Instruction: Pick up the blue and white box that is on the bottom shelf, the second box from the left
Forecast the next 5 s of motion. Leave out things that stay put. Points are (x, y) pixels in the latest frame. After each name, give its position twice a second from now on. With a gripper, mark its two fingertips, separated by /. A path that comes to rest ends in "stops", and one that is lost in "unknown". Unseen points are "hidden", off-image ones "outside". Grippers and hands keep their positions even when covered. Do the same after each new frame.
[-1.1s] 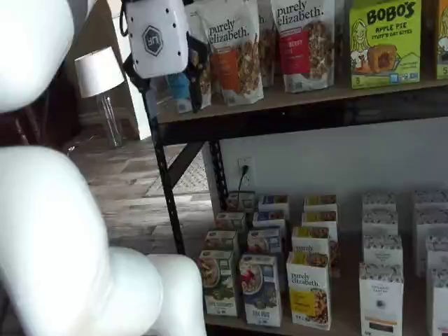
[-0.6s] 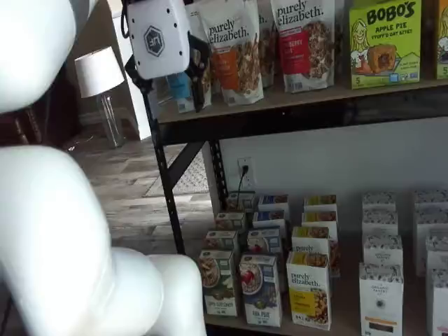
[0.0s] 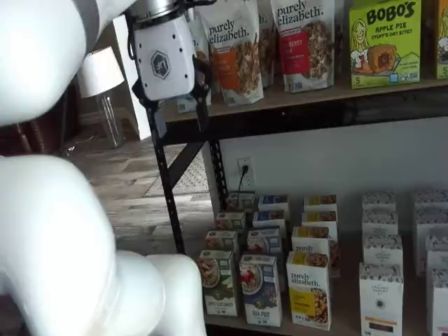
gripper: (163, 131)/(202, 125) (168, 149)/(205, 144) (173, 166)/(209, 162) (180, 187)/(215, 184) (185, 204)/(219, 203) (186, 215)/(218, 215) (191, 223)/(222, 224) (203, 231)/(233, 232) (209, 243)/(238, 243) (209, 250)/(237, 251) (213, 255)/(240, 256)

